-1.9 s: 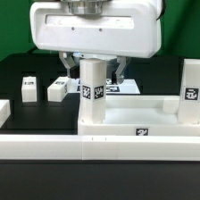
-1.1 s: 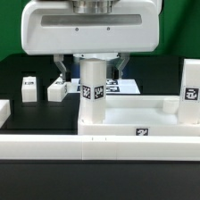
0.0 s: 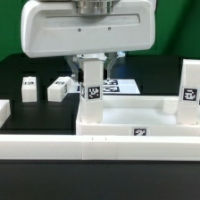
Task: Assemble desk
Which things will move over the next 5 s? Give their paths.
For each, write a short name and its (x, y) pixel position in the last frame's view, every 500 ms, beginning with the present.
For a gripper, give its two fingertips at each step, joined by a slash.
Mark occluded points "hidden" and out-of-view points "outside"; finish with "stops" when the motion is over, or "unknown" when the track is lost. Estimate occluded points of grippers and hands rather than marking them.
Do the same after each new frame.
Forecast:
white square tabletop: (139, 118) (140, 118) (135, 119) (133, 119) stops
white desk leg: (92, 91) (91, 91) (83, 90) (81, 91) stops
white desk leg: (189, 92) (190, 92) (185, 97) (183, 97) stops
gripper: (81, 80)/(98, 79) (82, 80)/(100, 80) (74, 78)/(90, 80) (68, 76)/(95, 81) (81, 53)/(112, 57) (90, 48)/(123, 51) (107, 42)/(135, 46) (113, 44)/(137, 49) (122, 53)/(130, 62) (130, 53)/(132, 63) (128, 71)/(129, 85)

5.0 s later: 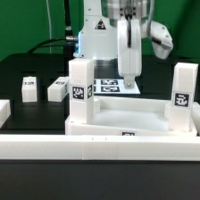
white square tabletop: (133, 119) (133, 119) (133, 119) (133, 119) (139, 121) (140, 120) (135, 117) (132, 115) (131, 112) (131, 110) (132, 109)
white desk leg: (81, 91) (81, 91) (81, 91) (81, 91) (89, 94) (93, 95) (94, 95) (103, 95) (128, 93) (153, 90) (169, 87)
white desk leg: (183, 97) (183, 97) (183, 97) (183, 97) (191, 96) (192, 94) (187, 89) (183, 86) (172, 79) (160, 73) (147, 69)
gripper: (128, 71)/(129, 85) (125, 85)/(127, 101) (123, 93)/(126, 111) (122, 97)/(124, 111) (123, 103)/(123, 105) (120, 102)/(121, 105) (104, 100)/(105, 102) (100, 100)/(103, 102) (89, 100)/(92, 101) (89, 101)/(92, 101) (96, 105)/(99, 105)

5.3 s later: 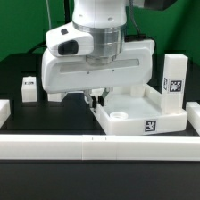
white square tabletop: (134, 109) (125, 106) (118, 107) (110, 107) (107, 108) (122, 112) (138, 117) (141, 118) stops
white desk leg: (174, 84) (170, 79) (165, 76) (154, 74) (143, 72) hidden hidden hidden (175, 81) stops
white desk leg: (139, 68) hidden hidden hidden (70, 72) (80, 76) (90, 80) (93, 80) stops
gripper: (95, 106)/(98, 105) (98, 108)/(101, 107) (96, 108)/(98, 107) (114, 113)/(115, 112) (115, 117)/(115, 115) (143, 127)/(142, 125) (149, 126)/(148, 124) (144, 109)/(140, 93) (123, 89)/(123, 75) (93, 85)/(110, 73) (71, 80)/(102, 73)

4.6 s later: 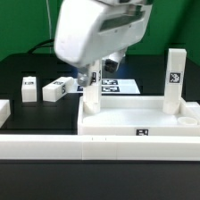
white desk leg: (29, 89) (29, 89) (29, 89) (29, 89) (29, 89) (29, 89) (29, 89) (29, 89) (29, 89) (31, 89) (33, 89)
gripper: (84, 82)/(106, 71) (70, 79)/(102, 74) (26, 75)/(66, 74) (25, 75)/(64, 75) (12, 76)/(45, 77) (12, 76)/(42, 76) (16, 78)/(43, 78) (20, 79)/(47, 79) (23, 79)/(49, 79) (32, 86)/(58, 86) (37, 85)/(63, 86)

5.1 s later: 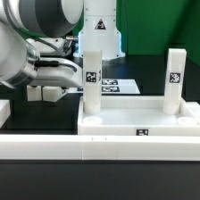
white desk leg: (57, 89) (57, 89) (57, 89) (57, 89) (57, 89) (57, 89) (57, 89) (55, 88) (51, 87) (44, 74) (40, 72)
gripper: (37, 85)/(63, 86) (36, 85)/(62, 86) (32, 86)/(58, 86) (32, 89)/(59, 90) (36, 94)/(62, 95) (37, 94)/(62, 95) (39, 94)/(64, 95) (46, 94)/(57, 95) (40, 92)/(52, 92) (33, 79)/(47, 78) (28, 76)/(42, 75)

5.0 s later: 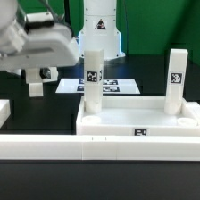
white desk leg: (40, 72) (37, 73) (35, 73) (32, 76) (57, 68) (84, 64) (151, 59) (158, 64) (165, 69) (173, 74) (178, 76)
gripper: (28, 76)/(42, 75) (22, 73)/(37, 72) (25, 58)/(42, 58) (12, 57)/(30, 59) (53, 39)/(72, 40) (70, 34)/(90, 34) (136, 31)/(157, 29) (149, 36)/(170, 34) (153, 42)/(173, 41) (173, 47)/(192, 47) (179, 47)/(198, 47)

